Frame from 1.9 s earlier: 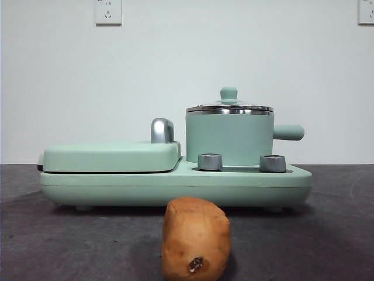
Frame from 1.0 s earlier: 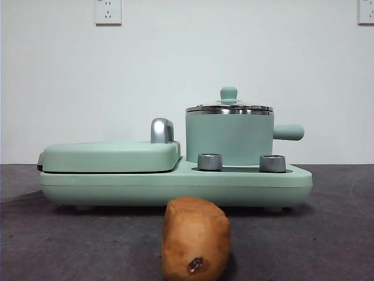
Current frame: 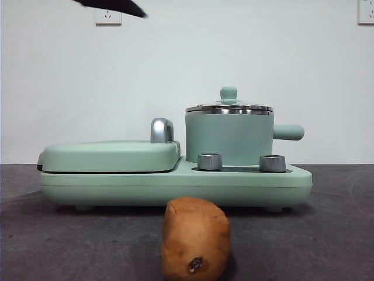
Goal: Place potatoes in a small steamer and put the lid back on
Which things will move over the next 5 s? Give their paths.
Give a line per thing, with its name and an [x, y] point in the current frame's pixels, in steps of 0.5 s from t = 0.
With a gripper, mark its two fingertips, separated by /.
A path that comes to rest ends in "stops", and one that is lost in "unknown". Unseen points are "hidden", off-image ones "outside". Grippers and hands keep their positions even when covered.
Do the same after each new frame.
glass lid with green knob: [229, 104] [229, 104] [229, 104] [229, 104] [229, 104] [230, 104] [231, 80] [217, 47] [170, 19] hidden [48, 0]
left gripper: [147, 16]/[182, 0] [185, 51]/[221, 37] [211, 80]/[247, 68] [215, 96]/[250, 88] [221, 100]/[248, 96] [225, 100]/[242, 97] [225, 71]/[242, 69] [211, 34]/[229, 31] outside outside outside
right gripper: outside outside outside outside outside outside outside outside [273, 50]/[327, 91] [216, 133]/[284, 160] [154, 213]/[237, 231]

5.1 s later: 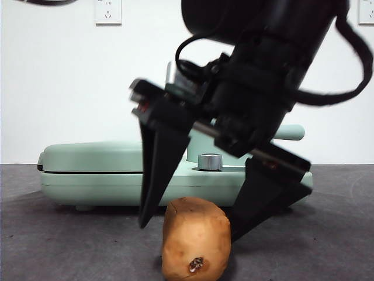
orange-brown potato: [196, 239] [196, 180] [207, 81] [225, 109] hidden hidden hidden hidden hidden hidden hidden
glass lid with green knob: [48, 0] [44, 0] [51, 0] [60, 0] [66, 0] [94, 19] [149, 48] [209, 75] [228, 91] [230, 102] [231, 103]
left gripper: outside outside outside outside outside [111, 19]/[132, 14] [144, 34]/[165, 31] [200, 66]/[219, 60] [221, 83]/[238, 79] [224, 97]/[241, 95] [225, 99]/[242, 96]
right gripper: [142, 228]/[228, 244] [165, 181]/[221, 183] [188, 82]/[223, 88] [210, 112]/[235, 115] [219, 100]/[244, 105] [242, 32]/[272, 41] outside outside outside outside outside

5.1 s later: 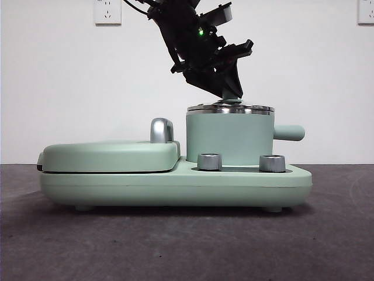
left gripper: [226, 99]/[242, 97] [224, 99]/[241, 96] [205, 67]/[237, 57] outside outside outside outside outside outside outside outside

